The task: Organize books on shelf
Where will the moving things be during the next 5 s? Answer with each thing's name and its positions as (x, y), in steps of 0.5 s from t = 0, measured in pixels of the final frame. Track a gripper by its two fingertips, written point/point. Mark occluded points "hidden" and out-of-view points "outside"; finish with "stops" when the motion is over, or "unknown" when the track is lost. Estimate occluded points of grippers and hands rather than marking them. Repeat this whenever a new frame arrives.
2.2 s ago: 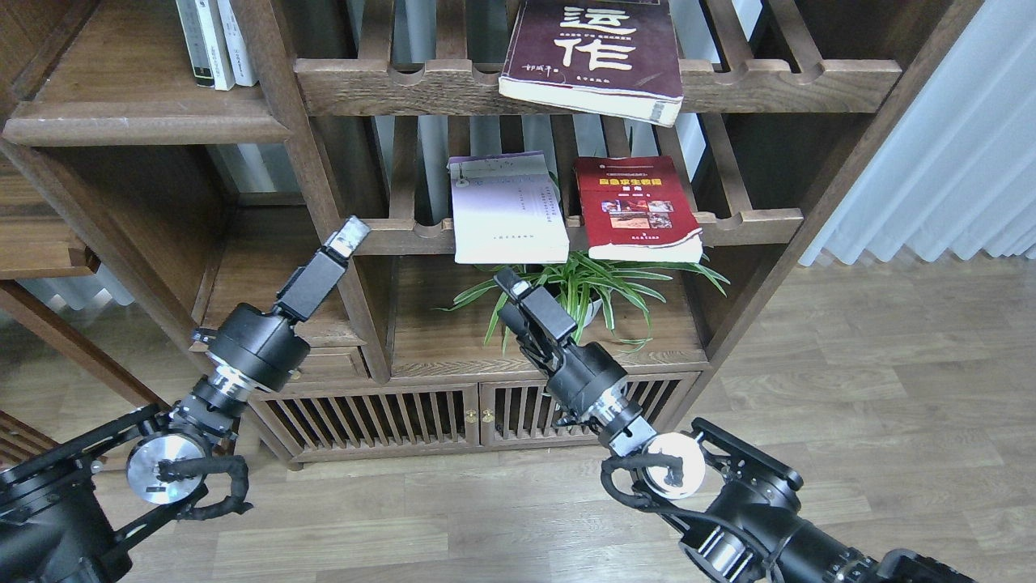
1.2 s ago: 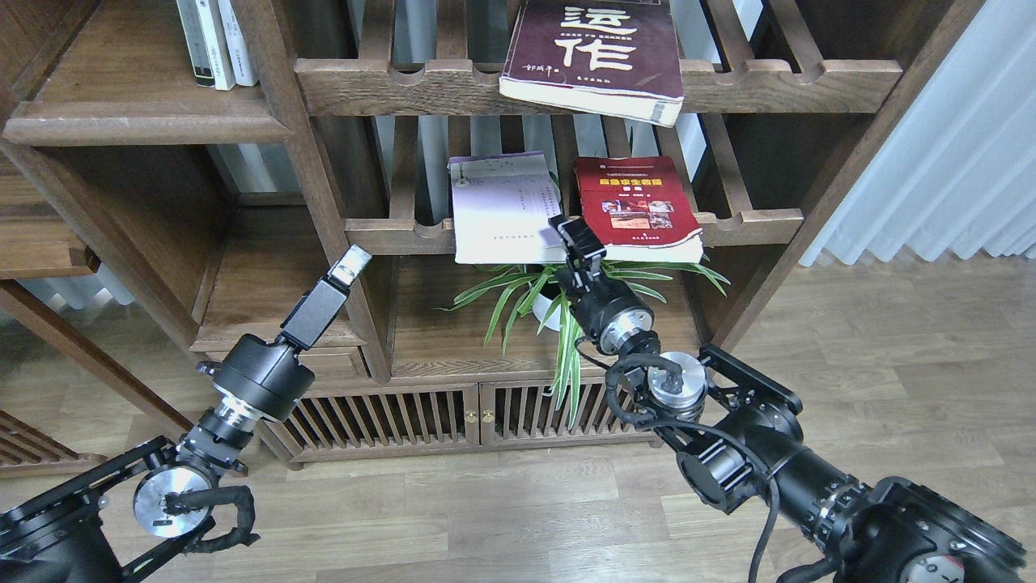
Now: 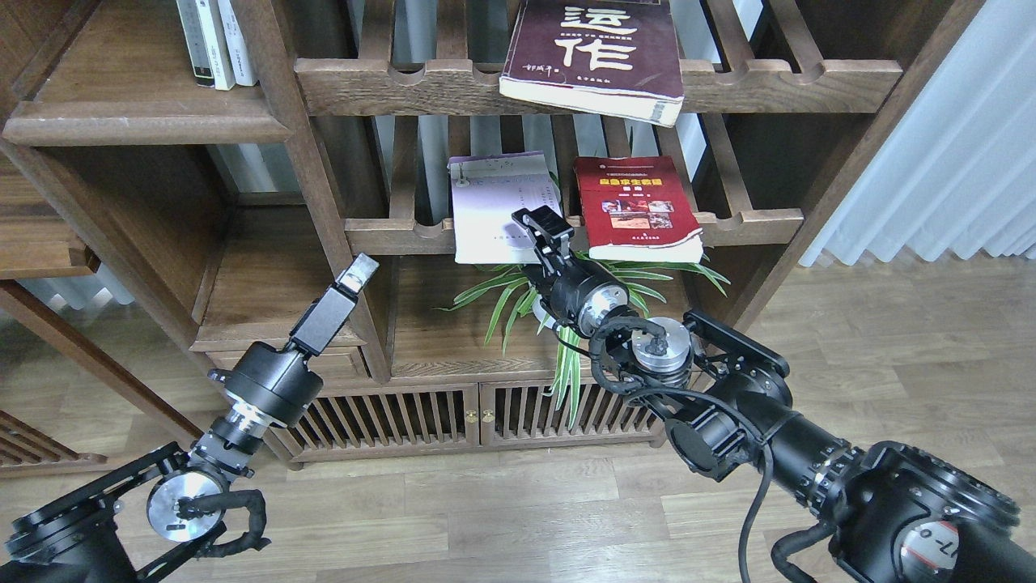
pale lavender book: (508, 209) (508, 209) (495, 189) (472, 205) (450, 266) (418, 308) (395, 326) (391, 338) (387, 343) stops
robot's left gripper: (336, 241)/(402, 291) (334, 243)/(401, 293) (325, 239)/(392, 288) (309, 215)/(379, 264) (295, 241)/(360, 295) (330, 289)/(389, 343) (353, 313)/(413, 363) (366, 318)/(415, 359) (382, 327)/(402, 344) (394, 336)/(397, 339) (400, 347)/(404, 350)
robot's right gripper: (545, 236)/(507, 255) (543, 235)/(540, 236) (544, 208)/(542, 208) (506, 219)/(504, 220) (503, 301)/(502, 303) (485, 326)/(483, 328) (457, 346)/(455, 349) (454, 355)/(452, 357) (448, 360)/(446, 362) (445, 363)/(442, 366) (461, 351)/(429, 388)

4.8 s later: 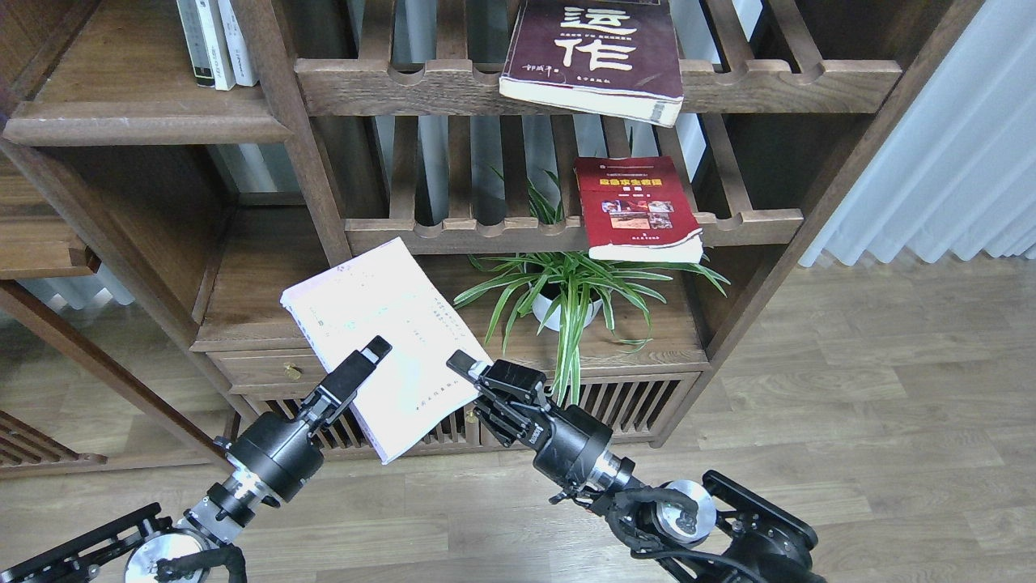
pale lavender book: (385, 348) (385, 352) (384, 353) (382, 351) (374, 348) (337, 369) (273, 301) (196, 217) (120, 146) (45, 75) (28, 38)
robot's left gripper: (400, 345)/(404, 348) (400, 353)/(403, 357) (396, 350)/(399, 353) (393, 348)/(397, 352) (379, 350)/(383, 353) (336, 370)/(337, 372) (281, 299)/(282, 301) (194, 216)/(195, 219) (54, 98)/(56, 101) outside outside
robot's right gripper: (450, 358)/(437, 372) (469, 350)/(426, 405) (462, 349)/(440, 375) (469, 342)/(449, 363) (485, 331)/(443, 376) (534, 294)/(487, 328) (531, 284)/(484, 320) (530, 289)/(485, 327) (528, 293)/(483, 332) stops

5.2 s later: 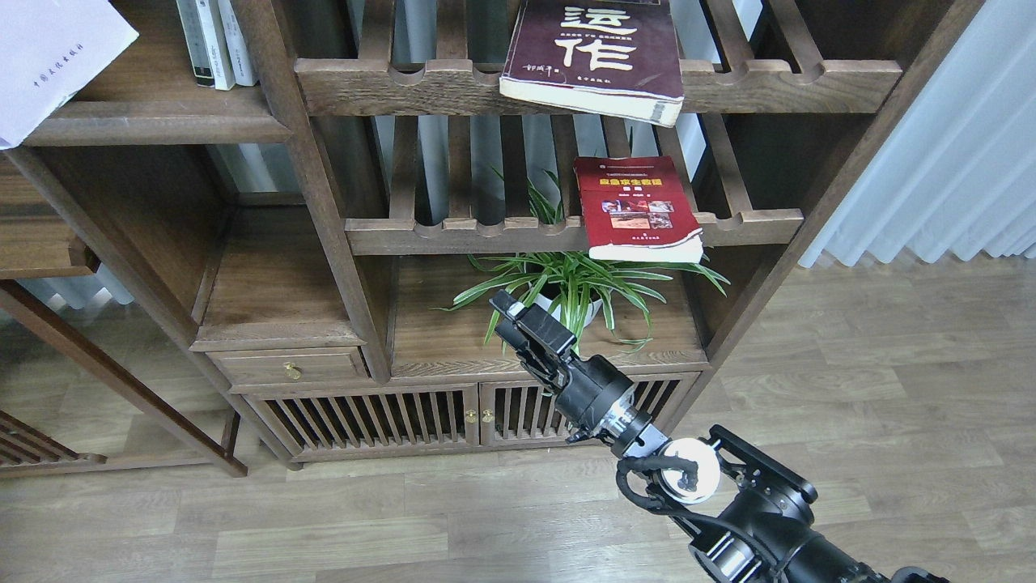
pale lavender book: (23, 26) (42, 17) (61, 8) (95, 7) (115, 14) (135, 21) (136, 21) stops
robot's left gripper: outside outside outside outside outside outside outside outside outside outside (191, 31)/(302, 80)
robot's right gripper: (521, 291)/(477, 332) (520, 293)/(476, 334) (520, 293)/(477, 334) (524, 290)/(480, 330) (524, 291)/(480, 331) (525, 291)/(480, 332) (524, 293)/(479, 335) (525, 293)/(479, 335) (527, 290)/(478, 334) (544, 279)/(489, 320) (587, 253)/(528, 284)

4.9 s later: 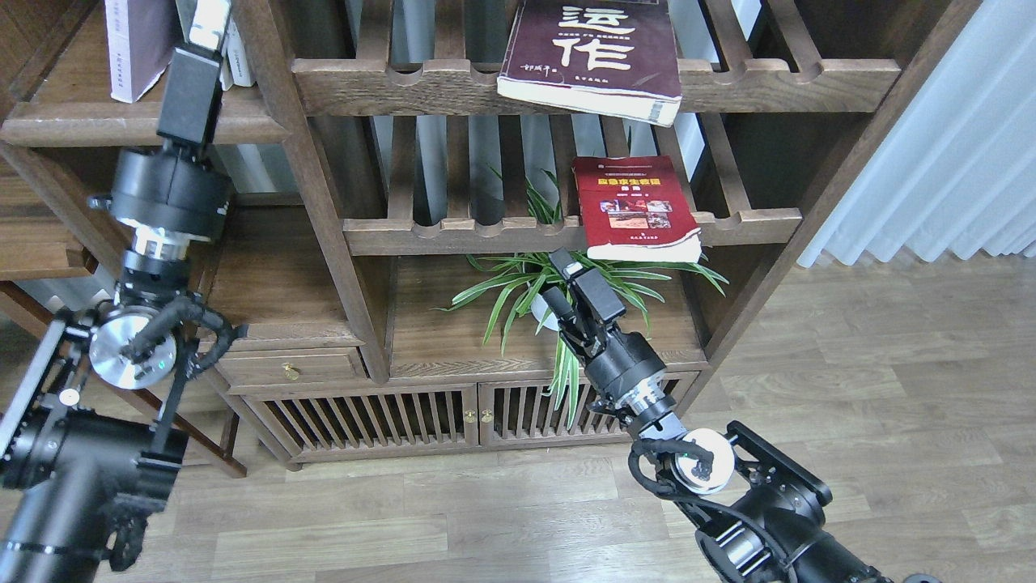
red book: (638, 209) (638, 209) (638, 209) (638, 206) (638, 200) (637, 191) (591, 233) (527, 265) (477, 295) (447, 324) (431, 329)
robot's left gripper: outside/(291, 46) (227, 131)/(320, 170) (259, 174)/(347, 211) (292, 180)/(376, 221) (291, 186)/(375, 226) (343, 217)/(414, 264) (370, 255)/(431, 305) (369, 290)/(427, 339) (377, 304)/(438, 347) stops
robot's right gripper: (583, 256)/(524, 287) (641, 232)/(580, 251) (671, 237)/(612, 251) (674, 228)/(633, 237) (659, 205)/(655, 205) (652, 218)/(649, 218) (611, 252)/(609, 252) (546, 284)/(544, 285) (510, 307)/(508, 308) (483, 333)/(481, 335) (468, 337)/(465, 339)

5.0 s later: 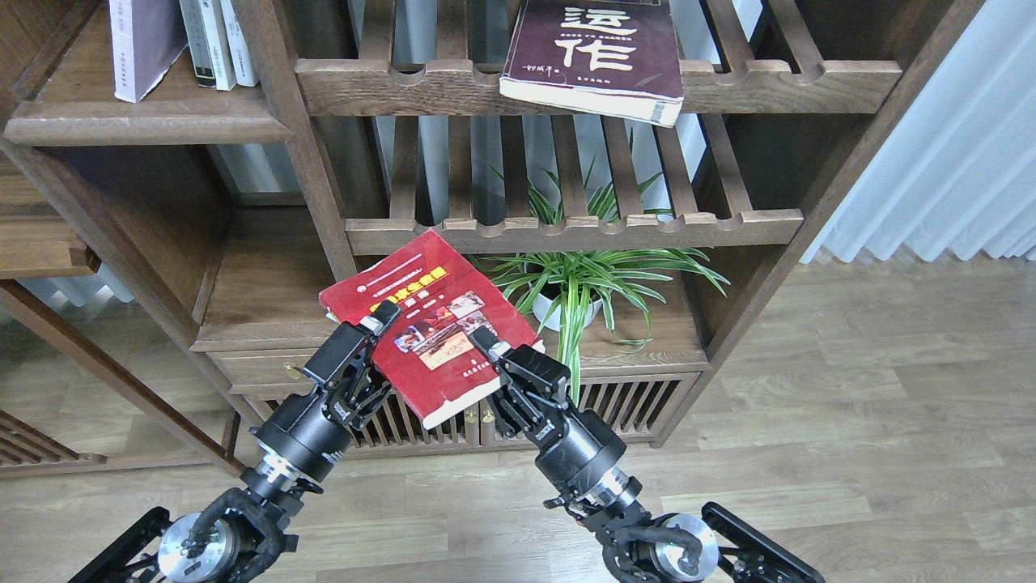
red book: (432, 327) (430, 335) (433, 337) (435, 338) (433, 338) (413, 344) (334, 302) (250, 254) (188, 165) (129, 73) (77, 8)
robot's left gripper: (385, 305)/(441, 342) (393, 304)/(439, 335) (426, 320)/(431, 323) (440, 321)/(443, 324) (436, 320)/(440, 323) (403, 326)/(405, 328) (339, 288)/(341, 291) (216, 210)/(219, 214) (117, 119)/(119, 122) (99, 5)/(102, 8) outside
robot's right gripper: (469, 336)/(466, 338) (465, 342)/(463, 343) (453, 353)/(451, 355) (451, 355)/(445, 360) (480, 347)/(440, 379) (559, 300)/(507, 327) (591, 286)/(538, 308) (585, 286)/(532, 311) stops

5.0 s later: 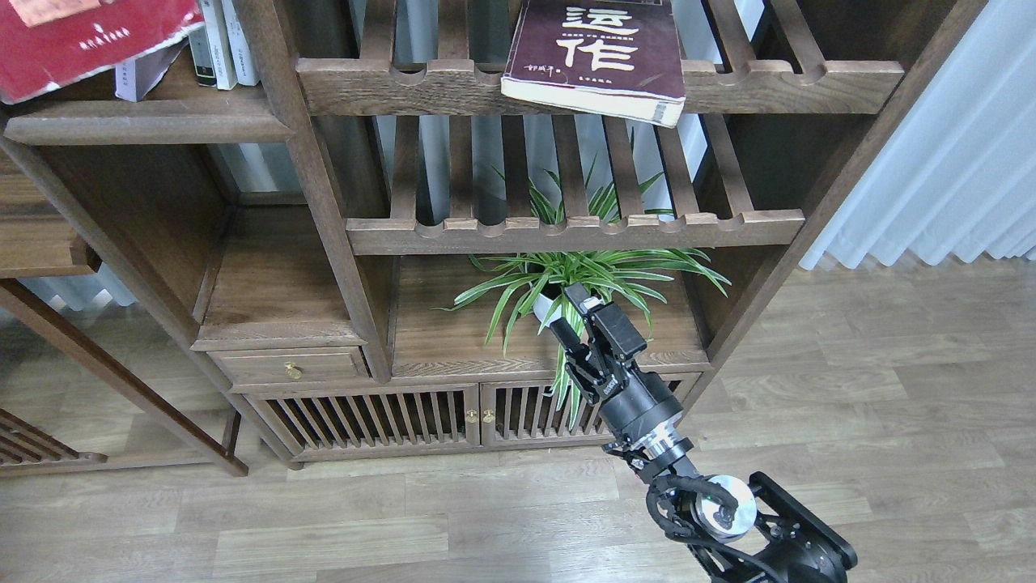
red book: (78, 8) (34, 3) (19, 2) hidden (2, 0) (7, 2) hidden hidden (74, 7) (74, 16) (84, 32)

